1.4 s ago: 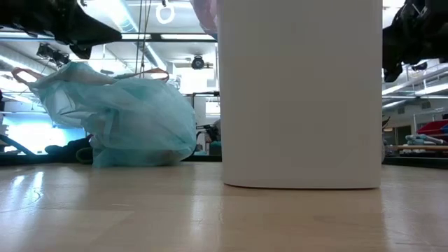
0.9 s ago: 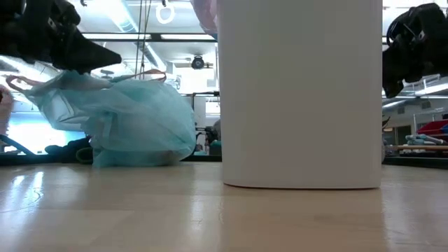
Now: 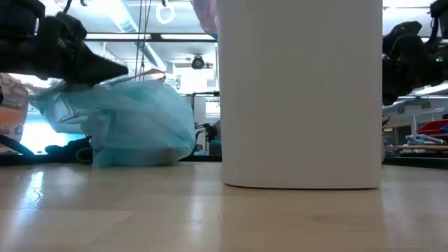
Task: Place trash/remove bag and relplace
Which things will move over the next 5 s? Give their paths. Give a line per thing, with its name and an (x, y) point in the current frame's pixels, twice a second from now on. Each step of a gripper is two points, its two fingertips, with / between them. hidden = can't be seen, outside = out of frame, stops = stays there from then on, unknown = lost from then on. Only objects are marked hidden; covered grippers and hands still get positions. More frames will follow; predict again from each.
robot's left gripper: (127, 73)/(127, 72) (124, 39)/(122, 37) (110, 30)/(108, 28) (105, 54)/(103, 52) (108, 67)/(107, 66) (118, 68)/(117, 67) (117, 72)/(116, 71) stops
robot's right gripper: (346, 88)/(345, 91) (352, 60)/(348, 69) (354, 61)/(351, 66) (352, 75)/(350, 79) (348, 88)/(346, 93) (349, 102)/(347, 107) (349, 99)/(344, 104) stops

